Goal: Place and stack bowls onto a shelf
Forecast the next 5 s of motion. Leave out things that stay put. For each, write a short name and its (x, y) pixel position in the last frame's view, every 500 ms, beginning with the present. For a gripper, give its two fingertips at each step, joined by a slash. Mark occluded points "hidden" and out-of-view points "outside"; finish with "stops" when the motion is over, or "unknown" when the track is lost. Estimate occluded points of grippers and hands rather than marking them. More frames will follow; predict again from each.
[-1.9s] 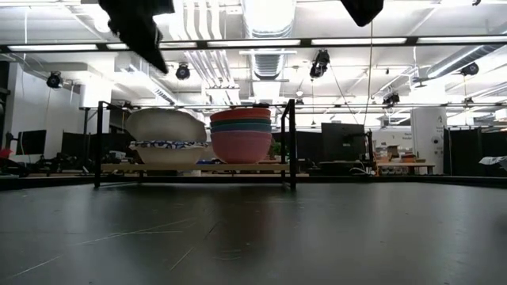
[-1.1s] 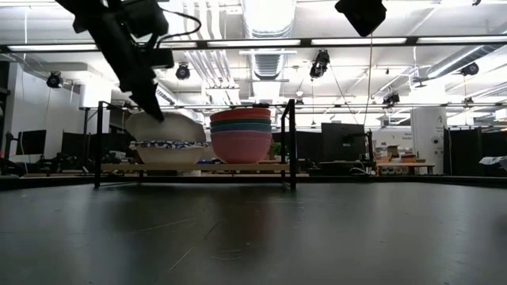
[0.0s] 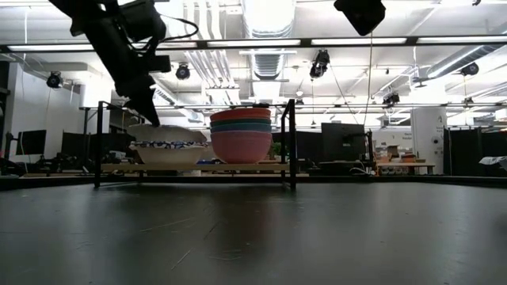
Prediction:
white bowl with blue patterned rim: (502, 165) (502, 165) (502, 165) (502, 165) (502, 165) (502, 165) (500, 162) (431, 103) (291, 39) (207, 74) (189, 84)
left gripper: (156, 127)/(160, 125) (152, 142)/(156, 140) (170, 101)/(173, 98) (177, 68)/(181, 65) (180, 65)/(183, 62) (180, 65)/(183, 61) (183, 60)/(186, 57) (181, 44)/(184, 41) (172, 19)/(174, 16) (166, 1)/(169, 0) (166, 1)/(169, 0)
right gripper: (361, 36)/(365, 36) (360, 35)/(364, 35) (368, 42)/(372, 42) (390, 81)/(419, 74) (471, 134)/(493, 125) (492, 165)/(505, 155) (499, 161)/(505, 151) (450, 93)/(454, 85) (327, 29)/(330, 23) (234, 76)/(235, 71) (217, 82)/(216, 78)

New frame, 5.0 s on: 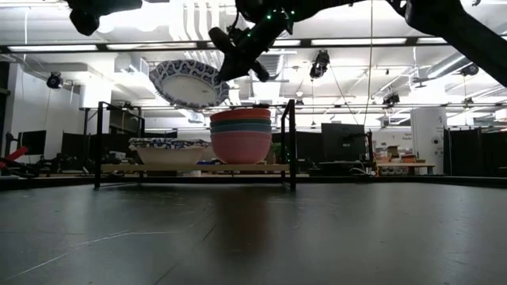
white bowl with blue patterned rim: (189, 84) (174, 88) (167, 105) (166, 110) (169, 146) stops
left gripper: (166, 1)/(169, 0) (163, 0)/(166, 0) (163, 0)/(166, 0) (158, 2)/(160, 1) (135, 8)/(136, 4) (133, 11)/(133, 6) (122, 16)/(123, 11) (112, 20)/(112, 15) (112, 33)/(112, 28) (119, 52)/(119, 47) (126, 70)/(126, 66)
right gripper: (217, 82)/(216, 78) (204, 88)/(202, 84) (196, 102)/(194, 98) (197, 97)/(194, 91) (199, 73)/(192, 67) (214, 25)/(210, 18) (291, 19)/(290, 14) (369, 13)/(370, 9) (400, 17)/(402, 13) (401, 28)/(402, 24) (401, 39)/(402, 34)

